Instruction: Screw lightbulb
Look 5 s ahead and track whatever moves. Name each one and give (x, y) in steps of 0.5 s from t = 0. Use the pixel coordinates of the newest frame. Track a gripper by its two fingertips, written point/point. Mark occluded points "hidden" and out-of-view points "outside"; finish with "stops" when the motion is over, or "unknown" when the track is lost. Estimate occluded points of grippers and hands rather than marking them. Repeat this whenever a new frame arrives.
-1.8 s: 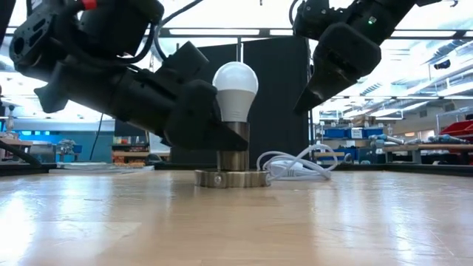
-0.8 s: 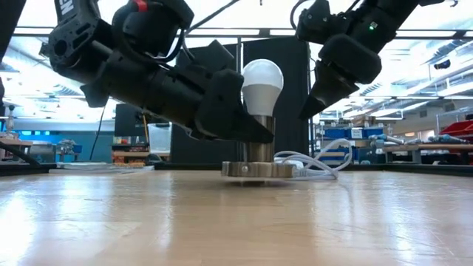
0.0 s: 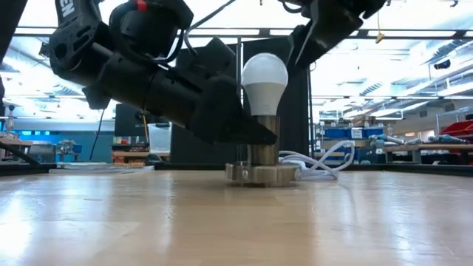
robot's left gripper: (266, 134)/(276, 135) (272, 144)/(283, 144) stops
robot's right gripper: (300, 67)/(286, 79) (286, 80)/(271, 88) (273, 96)/(259, 103) (275, 105)/(263, 109) (307, 90)/(291, 98) (293, 113)/(283, 123) (264, 113)/(263, 122) (260, 103)/(267, 111) (247, 111)/(257, 117) (255, 108)/(266, 114) (258, 104)/(266, 110)

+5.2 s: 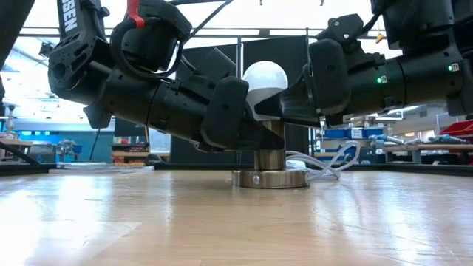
robot's right gripper: (258, 106)/(264, 111) (261, 109)/(266, 114) (266, 114)/(265, 119) (284, 114)/(271, 121) (278, 110)/(265, 121) (269, 105)/(259, 119) (265, 107)/(260, 114) (261, 109)/(263, 115) (256, 105)/(267, 112) (246, 108)/(261, 116) (245, 100)/(265, 111)

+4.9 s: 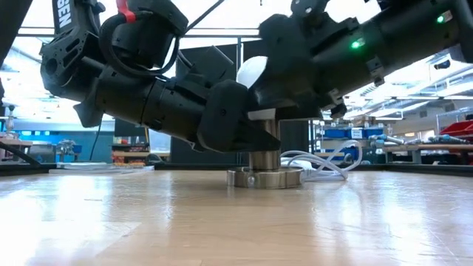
white light bulb: (261, 86) (263, 93) (263, 93) (263, 92) (263, 92) (265, 92) (261, 93) (257, 94) (261, 93) (267, 90) (275, 83)
metal lamp base with white cord: (265, 158) (262, 160) (262, 160) (263, 160) (263, 160) (264, 160) (260, 160) (258, 160) (261, 160) (266, 160) (276, 160)
robot's left gripper: (263, 148)/(276, 150) (260, 151)/(273, 153) (260, 153)/(273, 155) (261, 153)/(274, 155) (261, 154)/(274, 155) (261, 154)/(274, 155) (257, 154)/(271, 155) (257, 154)/(271, 154) (260, 154)/(274, 154) (264, 155)/(277, 156) (279, 157)/(285, 159)
robot's right gripper: (240, 102)/(261, 112) (266, 114)/(280, 120) (264, 123)/(273, 126) (261, 104)/(258, 113) (260, 110)/(258, 114) (262, 110)/(264, 115) (247, 109)/(256, 115) (245, 110)/(260, 117) (246, 108)/(266, 115) (289, 130)/(285, 138) (298, 103)/(273, 121)

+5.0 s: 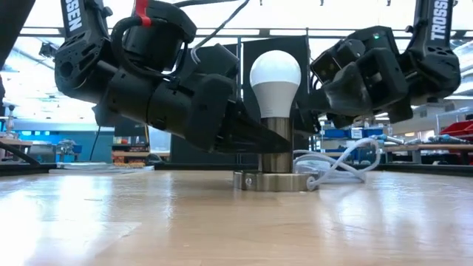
white light bulb: (275, 83) (276, 78) (278, 78) (277, 78) (274, 78) (271, 78) (268, 80) (277, 86) (267, 87) stops
metal lamp base with white cord: (276, 160) (279, 160) (279, 160) (279, 160) (279, 160) (278, 160) (277, 160) (276, 160) (270, 160) (266, 160) (266, 160)
robot's left gripper: (279, 157)/(285, 159) (287, 153)/(289, 152) (287, 152)/(290, 150) (287, 152)/(290, 150) (287, 152)/(290, 150) (284, 154)/(289, 152) (282, 155)/(288, 153) (276, 156)/(285, 155) (269, 157)/(280, 157) (265, 156)/(277, 155) (265, 156)/(277, 156)
robot's right gripper: (298, 103)/(273, 121) (299, 98)/(267, 116) (297, 89)/(264, 102) (284, 96)/(251, 109) (281, 92)/(255, 101) (270, 97)/(250, 107) (259, 104)/(248, 113) (262, 110)/(262, 116) (247, 110)/(255, 116) (243, 112)/(258, 118) (236, 112)/(257, 121)

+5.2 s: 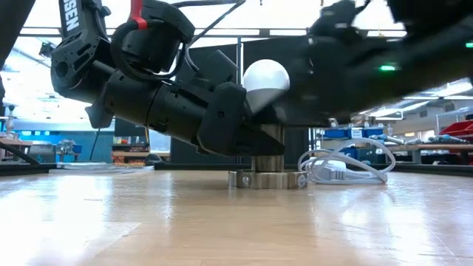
robot's left gripper: (268, 156)/(279, 158) (278, 158)/(285, 160) (280, 157)/(286, 160) (279, 158)/(286, 159) (279, 158)/(286, 160) (278, 158)/(285, 160) (278, 159)/(285, 161) (277, 159)/(284, 161) (272, 158)/(282, 160) stops
robot's right gripper: (254, 119)/(272, 123) (291, 103)/(275, 117) (287, 86)/(264, 102) (277, 88)/(251, 104) (273, 89)/(248, 106) (264, 94)/(245, 106) (257, 99)/(243, 107) (250, 103)/(241, 110) (245, 108)/(245, 115) (237, 114)/(248, 119) (238, 112)/(254, 119)

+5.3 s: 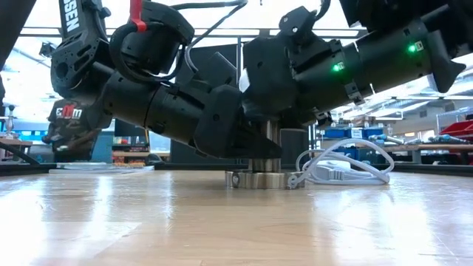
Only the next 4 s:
white light bulb: (261, 89) (266, 85) (270, 81) (271, 78) (271, 78) (269, 77) (265, 77) (264, 81) (272, 84)
metal lamp base with white cord: (265, 160) (269, 160) stops
robot's left gripper: (268, 158)/(279, 160) (275, 160)/(283, 162) (281, 161)/(285, 163) (283, 161)/(286, 161) (284, 160)/(286, 160) (284, 159)/(286, 159) (283, 160)/(286, 160) (278, 161)/(284, 161) (275, 158)/(284, 159)
robot's right gripper: (227, 114)/(249, 122) (285, 115)/(284, 123) (284, 103)/(264, 119) (284, 80)/(250, 103) (272, 83)/(242, 100) (265, 91)/(245, 102) (255, 97)/(241, 107) (247, 102)/(243, 111) (257, 102)/(261, 111)

